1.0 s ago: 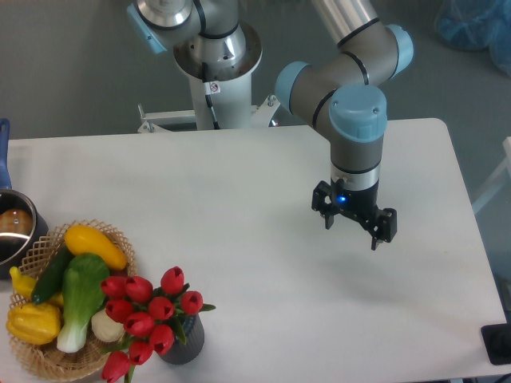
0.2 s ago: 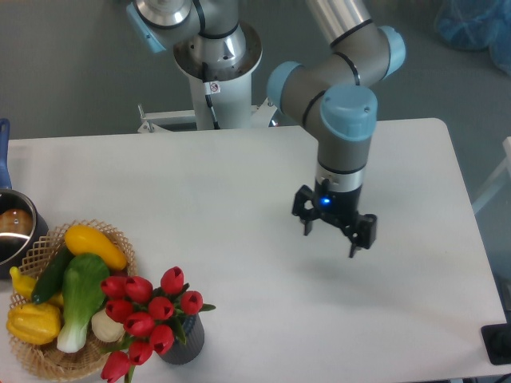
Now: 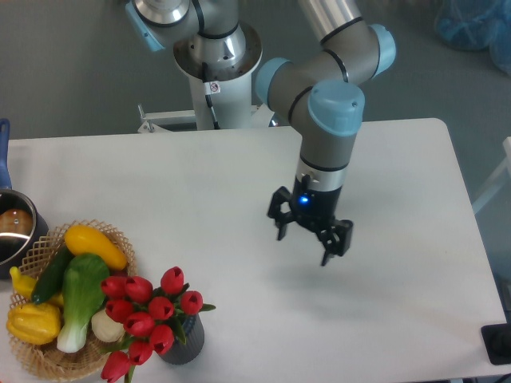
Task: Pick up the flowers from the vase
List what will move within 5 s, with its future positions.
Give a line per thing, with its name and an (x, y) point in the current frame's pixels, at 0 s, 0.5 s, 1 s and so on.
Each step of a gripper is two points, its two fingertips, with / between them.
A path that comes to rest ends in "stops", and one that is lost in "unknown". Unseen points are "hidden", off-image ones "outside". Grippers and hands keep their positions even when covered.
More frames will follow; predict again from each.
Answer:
red tulip bouquet: (151, 319) (151, 319) (151, 319) (151, 319) (151, 320) (152, 321) (171, 316) (185, 301) (208, 268) (244, 224) (287, 227)
dark gray ribbed vase: (177, 327) (177, 327) (177, 327) (177, 327) (177, 327) (176, 327) (175, 316) stops
gripper: (321, 260)/(281, 237) (258, 268)/(221, 238) (232, 285)/(192, 253) (222, 314)/(177, 282) (185, 327)/(142, 291) (164, 309)/(164, 309) (183, 300)/(183, 300) (189, 283)/(189, 283) (204, 254)/(204, 254) (235, 208)/(235, 208) (278, 201)/(278, 201)

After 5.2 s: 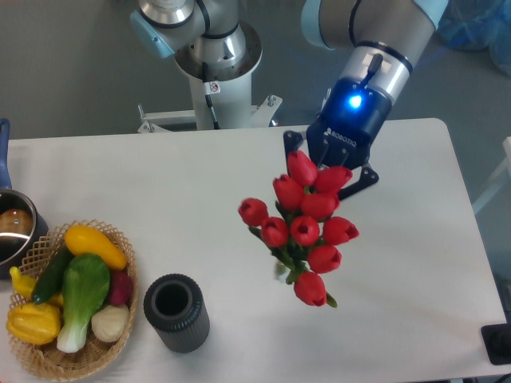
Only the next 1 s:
red tulip bouquet: (301, 227) (345, 234) (359, 242)
gripper: (298, 219)/(298, 219) (354, 224)/(354, 224) (365, 210)/(365, 210)

